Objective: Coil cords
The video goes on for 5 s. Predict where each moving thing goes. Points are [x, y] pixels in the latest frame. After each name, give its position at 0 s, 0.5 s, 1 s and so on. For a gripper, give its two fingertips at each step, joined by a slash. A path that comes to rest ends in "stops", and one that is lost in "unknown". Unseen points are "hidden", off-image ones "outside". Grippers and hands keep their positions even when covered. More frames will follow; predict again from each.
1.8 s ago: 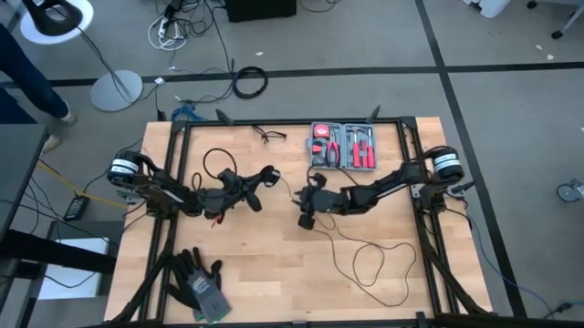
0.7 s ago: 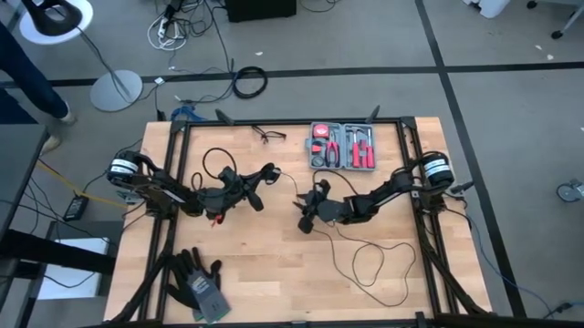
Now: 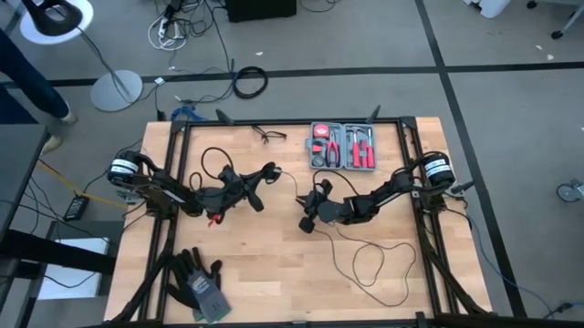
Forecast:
robot's left gripper: [264, 172]/[264, 172] [265, 173]/[265, 173] [266, 173]/[267, 173] [275, 176]/[275, 176] [278, 189]/[278, 189] [283, 195]/[283, 195] stops
robot's right gripper: [297, 200]/[298, 198] [297, 195]/[299, 191] [295, 196]/[295, 196] [274, 214]/[274, 214] [274, 212]/[274, 212] [268, 218]/[268, 218] [268, 210]/[268, 210] [269, 210]/[269, 210] [269, 217]/[269, 217] [265, 214]/[265, 214] [266, 207]/[266, 207]

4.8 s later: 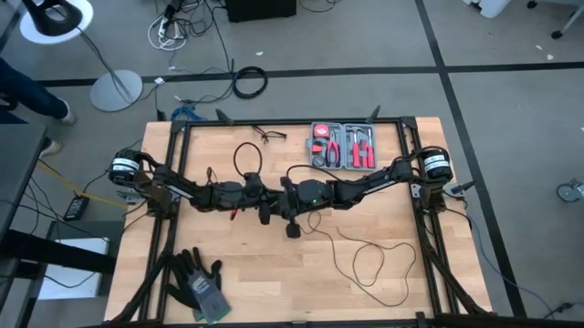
thin black cord: [349, 249] [349, 248] [348, 247] [346, 245] [344, 243] [343, 241] stops
robot's left gripper: [286, 195]/[286, 195] [282, 198]/[282, 198] [282, 197]/[282, 197] [268, 188]/[268, 188] [268, 188]/[268, 188] [268, 187]/[268, 187] [269, 186]/[269, 186] [267, 179]/[267, 179] [264, 175]/[264, 175] [270, 175]/[270, 175] [273, 172]/[273, 172]
robot's right gripper: [265, 210]/[265, 210] [277, 197]/[277, 197] [300, 200]/[300, 199] [301, 209]/[302, 206] [305, 204]/[306, 201] [317, 196]/[318, 193] [321, 197]/[322, 194] [318, 197]/[318, 196] [315, 192]/[316, 190] [313, 193]/[317, 185] [316, 189]/[319, 184]

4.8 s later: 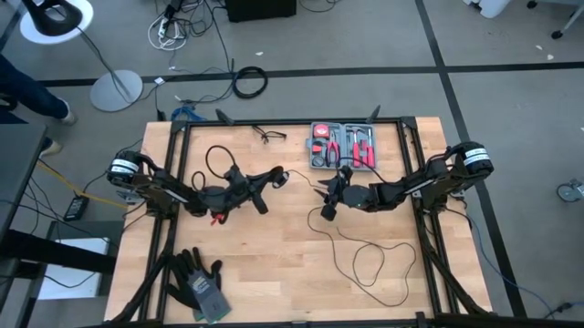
robot's left gripper: [271, 174]/[271, 174] [275, 172]/[275, 172] [276, 171]/[276, 171] [276, 176]/[276, 176] [285, 193]/[285, 193] [284, 200]/[284, 200] [282, 195]/[282, 195] [280, 188]/[280, 188] [279, 184]/[279, 184] [278, 180]/[278, 180] [278, 179]/[278, 179]
robot's right gripper: [315, 189]/[318, 182] [315, 187]/[315, 187] [278, 204]/[278, 204] [267, 217]/[267, 217] [275, 214]/[275, 214] [276, 207]/[276, 207] [295, 196]/[295, 195] [307, 203]/[307, 201] [313, 206]/[315, 199] [305, 198]/[308, 190] [302, 193]/[304, 188]

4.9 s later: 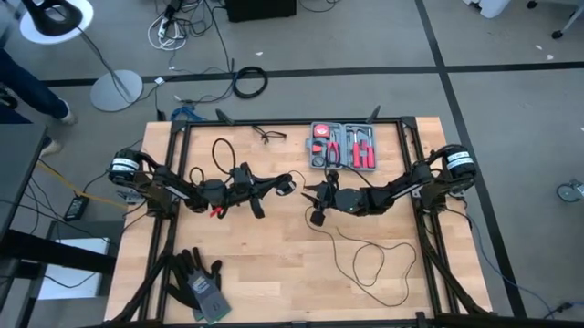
robot's left gripper: [278, 179]/[278, 179] [277, 178]/[277, 178] [281, 173]/[281, 173] [285, 192]/[285, 192] [285, 198]/[285, 198] [275, 183]/[275, 183] [263, 175]/[263, 175] [265, 175]/[265, 175] [265, 175]/[265, 175] [269, 172]/[269, 172] [279, 182]/[279, 182]
robot's right gripper: [301, 193]/[304, 188] [303, 190]/[303, 189] [277, 206]/[277, 206] [282, 209]/[282, 209] [291, 196]/[291, 196] [301, 201]/[302, 198] [317, 200]/[318, 196] [299, 195]/[303, 187] [299, 192]/[302, 187] [284, 202]/[284, 202] [269, 217]/[269, 217]

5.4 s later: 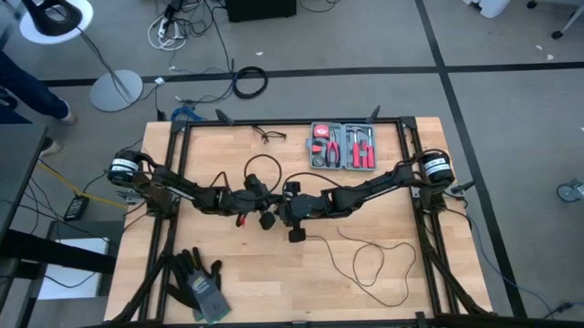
thin black cord: [343, 248] [341, 245] [339, 240] [335, 234] [333, 232] [333, 232] [334, 233] [336, 234] [336, 237] [334, 234] [329, 227]
robot's left gripper: [281, 197]/[281, 197] [282, 197]/[282, 197] [274, 186]/[274, 186] [265, 172]/[265, 172] [263, 171]/[263, 171] [263, 171]/[263, 171] [265, 170]/[265, 170] [277, 174]/[277, 174] [277, 188]/[277, 188] [273, 188]/[273, 188] [259, 174]/[259, 174]
robot's right gripper: [275, 212]/[275, 212] [295, 196]/[295, 196] [292, 197]/[292, 197] [305, 204]/[307, 199] [303, 201]/[305, 196] [290, 202]/[293, 196] [292, 196]/[292, 196] [271, 203]/[271, 203] [281, 193]/[281, 193] [299, 197]/[300, 194] [305, 204]/[306, 202]

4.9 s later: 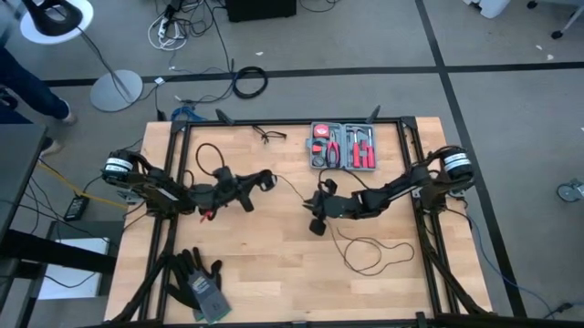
thin black cord: [329, 227] [329, 226] [329, 225] [329, 225] [329, 225] [331, 229] [331, 229] [328, 226] [321, 216] stops
robot's left gripper: [260, 175]/[260, 175] [262, 176]/[262, 176] [264, 175]/[264, 175] [264, 175]/[264, 175] [272, 176]/[272, 176] [276, 190]/[276, 190] [277, 193]/[277, 193] [272, 185]/[272, 185] [254, 173]/[254, 173] stops
robot's right gripper: [303, 205]/[304, 202] [310, 195]/[311, 191] [294, 202]/[297, 194] [292, 201]/[292, 201] [270, 211]/[270, 211] [273, 204]/[273, 204] [293, 190]/[293, 190] [301, 198]/[302, 196] [324, 201]/[325, 196] [317, 196]/[318, 191] [294, 197]/[296, 193]

